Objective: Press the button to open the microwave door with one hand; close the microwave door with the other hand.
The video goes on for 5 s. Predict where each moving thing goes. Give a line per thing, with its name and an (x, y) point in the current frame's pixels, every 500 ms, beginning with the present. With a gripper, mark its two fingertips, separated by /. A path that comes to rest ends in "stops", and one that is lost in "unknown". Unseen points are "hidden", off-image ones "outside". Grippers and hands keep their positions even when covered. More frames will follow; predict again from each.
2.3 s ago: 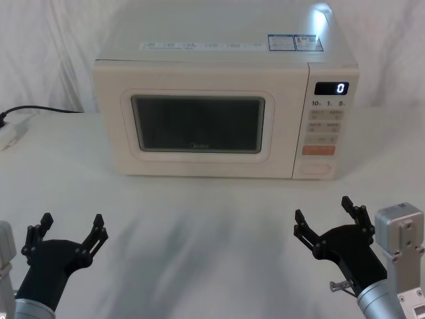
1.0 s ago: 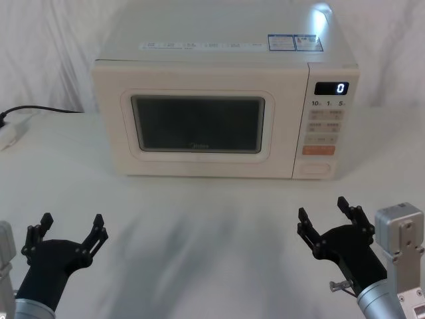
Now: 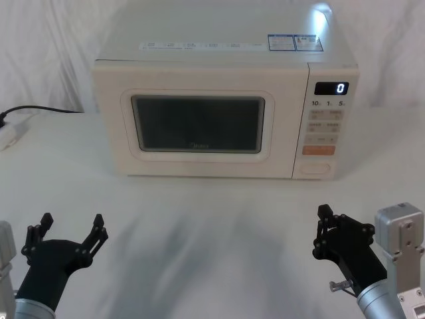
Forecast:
robot's right gripper: (321, 203)/(322, 203) (322, 202)/(323, 202) (325, 191)/(326, 191) (322, 183)/(323, 183) (317, 176)/(318, 175) (316, 172)/(318, 172) (316, 169)/(317, 169) (313, 167)/(314, 167) (314, 165)/(316, 165) stops

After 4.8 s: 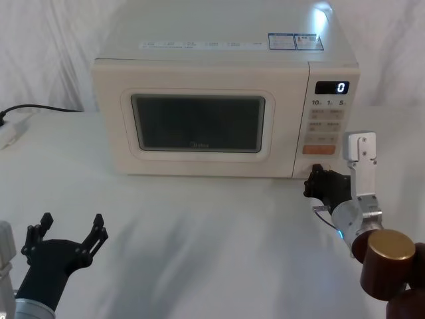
white microwave door: (202, 120) (202, 120) (202, 120) (184, 141) (155, 176) (137, 188) (131, 191) stops
robot's right gripper: (314, 163)/(315, 163) (313, 161)/(314, 161) (313, 160)/(314, 160) (313, 160)/(314, 160) (315, 159)/(316, 159) (312, 158)/(313, 158) (314, 165)/(315, 165) (329, 168)/(330, 168) (355, 175)/(362, 174) (352, 178)/(378, 177) (351, 178)/(393, 177)

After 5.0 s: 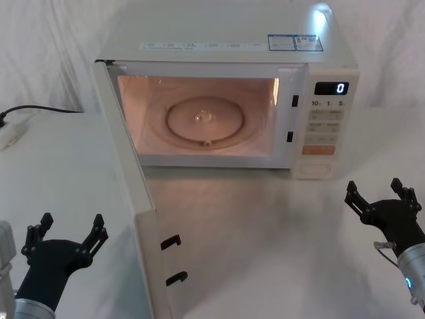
robot's left gripper: (48, 213)/(95, 214) (48, 213)/(95, 214) (50, 213)/(93, 214) (61, 213)/(82, 213) (69, 216)/(71, 216) (69, 216)/(71, 216) (69, 216)/(71, 216) (71, 212)/(72, 212) (45, 217)/(47, 217) (47, 188)/(48, 188) (87, 169)/(88, 169)

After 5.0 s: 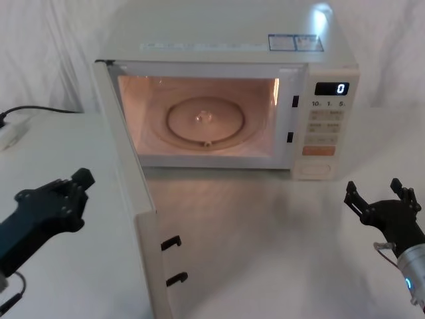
white microwave door: (131, 191) (131, 191) (152, 180) (173, 170) (188, 158) (196, 147) (201, 137) (203, 129) (203, 125) (202, 122) (202, 122)
robot's left gripper: (87, 169)/(88, 169) (109, 156)/(110, 156) (132, 139)/(133, 140) (156, 122)/(158, 122) (176, 112)/(177, 113) (183, 103)/(185, 103) (189, 94)/(190, 95) (189, 92)/(190, 92) (194, 86)/(196, 87) (198, 81)/(199, 81) (198, 82)/(199, 82)

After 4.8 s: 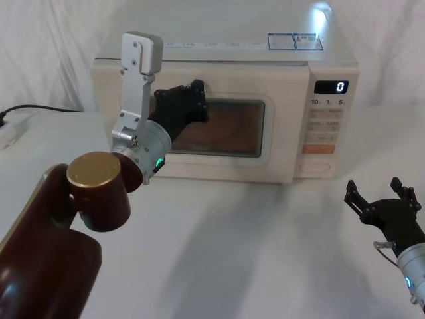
robot's left gripper: (198, 80)/(199, 81) (197, 81)/(198, 82) (194, 80)/(195, 80) (191, 71)/(192, 71) (190, 72)/(191, 72) (165, 91)/(174, 94) (121, 119)/(150, 131) (54, 156)/(99, 167) (31, 184)/(76, 190) (42, 198)/(85, 203) (42, 201)/(85, 205)

